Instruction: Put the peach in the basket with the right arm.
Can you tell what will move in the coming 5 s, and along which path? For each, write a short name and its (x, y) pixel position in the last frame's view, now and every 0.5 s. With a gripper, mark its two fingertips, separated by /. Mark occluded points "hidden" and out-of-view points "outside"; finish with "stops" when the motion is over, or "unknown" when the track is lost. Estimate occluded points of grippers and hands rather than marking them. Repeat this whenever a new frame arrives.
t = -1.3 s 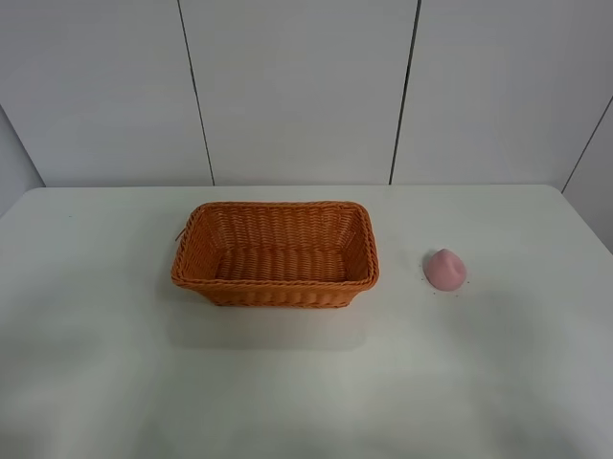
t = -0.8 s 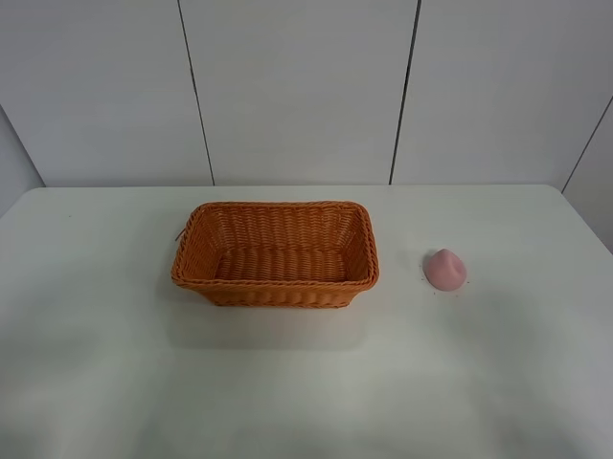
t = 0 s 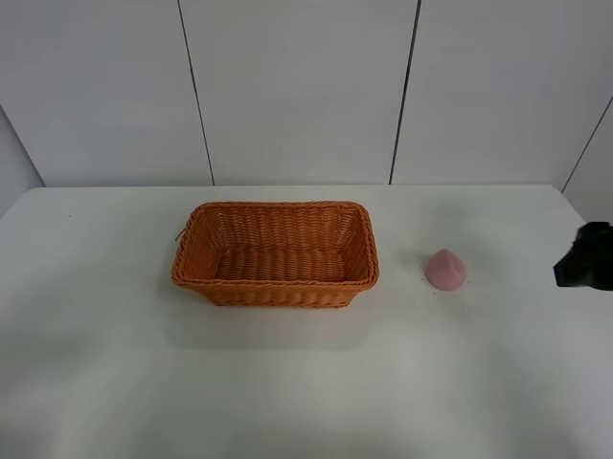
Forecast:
pink peach: (445, 270) (445, 270) (445, 270) (445, 270) (452, 252) (465, 195) (444, 149) (320, 186) (286, 248) (274, 260) (274, 260)
black gripper: (560, 285)/(611, 287) (478, 262)/(544, 259) (433, 251)/(488, 247) (423, 270)/(474, 267) (438, 253)/(462, 249) (456, 197)/(463, 192) (436, 151)/(442, 146) (311, 186)/(317, 181) (270, 255)/(281, 246) (256, 217)/(309, 197) (360, 174)/(417, 164)

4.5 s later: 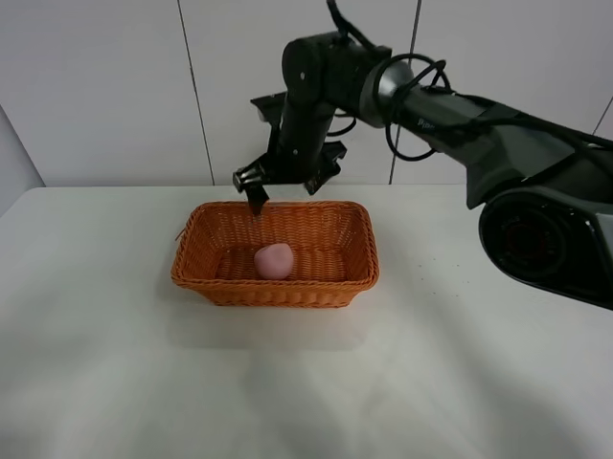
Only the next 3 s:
black gripper: (256, 215)/(310, 194) (365, 173)/(421, 163) (459, 135)/(517, 136) (475, 134)/(539, 135) (519, 201)/(587, 200) outside outside

